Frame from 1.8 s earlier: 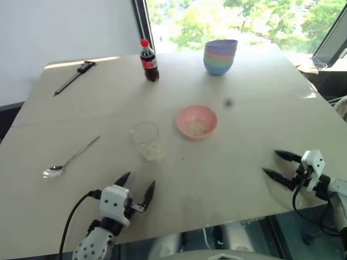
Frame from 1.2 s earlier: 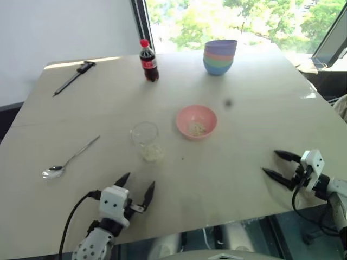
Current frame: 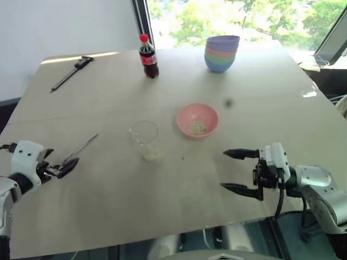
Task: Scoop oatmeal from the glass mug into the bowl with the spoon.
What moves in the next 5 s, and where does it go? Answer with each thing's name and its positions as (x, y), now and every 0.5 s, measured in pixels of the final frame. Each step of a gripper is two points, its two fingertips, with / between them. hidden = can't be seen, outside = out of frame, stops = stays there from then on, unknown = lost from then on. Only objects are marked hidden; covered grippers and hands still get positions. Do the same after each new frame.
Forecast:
metal spoon: (68, 157) (68, 159) (70, 129) (102, 107) (141, 90) (179, 72) (178, 70) (176, 71) (192, 67) (207, 69) (220, 73)
glass mug: (147, 141) (142, 142) (144, 139) (144, 139) (143, 140) stops
left gripper: (54, 149)/(79, 158) (68, 155)/(75, 159) (70, 128)/(73, 130) (101, 107)/(103, 109) (138, 89)/(141, 93) (176, 71)/(179, 76) (176, 70)/(178, 75) (172, 66)/(179, 79) (120, 54)/(132, 64) (111, 82)/(123, 89) (115, 120)/(125, 126)
right gripper: (221, 184)/(223, 153) (219, 179)/(225, 149) (218, 167)/(224, 139) (204, 128)/(210, 110) (187, 83)/(192, 77) (170, 38)/(174, 44) (183, 41)/(186, 45) (184, 44)/(186, 47) (202, 43)/(204, 45) (217, 46)/(219, 49) (230, 51)/(232, 54)

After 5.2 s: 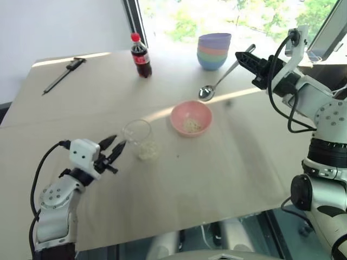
metal spoon: (226, 74) (227, 75) (228, 77) (228, 78) (227, 77) (208, 67) (181, 86) (175, 97) (175, 103) (179, 101) (191, 90)
glass mug: (142, 140) (142, 140) (142, 140) (142, 140) (143, 137) (147, 134) (156, 126) (159, 124) (160, 124) stops
left gripper: (117, 135)/(126, 140) (126, 128)/(135, 133) (133, 125)/(140, 129) (134, 121)/(141, 126) (138, 117)/(141, 121) (142, 115)/(144, 118) (150, 105)/(151, 108) (153, 103)/(155, 106) (155, 103)/(157, 106) stops
right gripper: (235, 53)/(237, 56) (237, 54)/(238, 57) (237, 57)/(239, 60) (238, 57)/(240, 60) (237, 56)/(238, 59) (219, 41)/(221, 44) (186, 62)/(188, 64) (179, 74)/(181, 76) (179, 82)/(181, 84) (187, 81)/(189, 83) (202, 70)/(204, 69)

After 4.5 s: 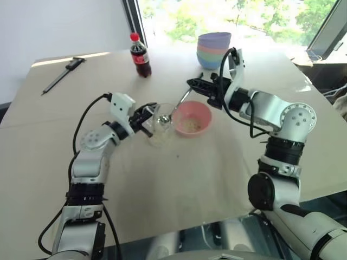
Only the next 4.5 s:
metal spoon: (179, 101) (191, 90) (194, 85) (200, 85) (187, 87) (172, 87) (161, 99) (157, 116) (156, 123) (157, 123)
glass mug: (161, 125) (162, 126) (152, 129) (147, 131) (145, 131) (148, 130) (153, 129) stops
left gripper: (157, 103)/(159, 106) (157, 105)/(159, 107) (146, 109)/(149, 112) (137, 112)/(139, 115) (133, 114)/(136, 117) (135, 114)/(138, 117) (139, 114)/(143, 116) (135, 113)/(145, 116) (132, 118)/(145, 123) (130, 124)/(143, 129)
right gripper: (187, 81)/(189, 83) (202, 70)/(204, 69) (208, 64)/(211, 62) (204, 67)/(207, 65) (183, 71)/(186, 68) (174, 66)/(176, 65) (162, 77)/(164, 77) (163, 62)/(167, 64) (178, 64)/(182, 67) (197, 77)/(201, 81)

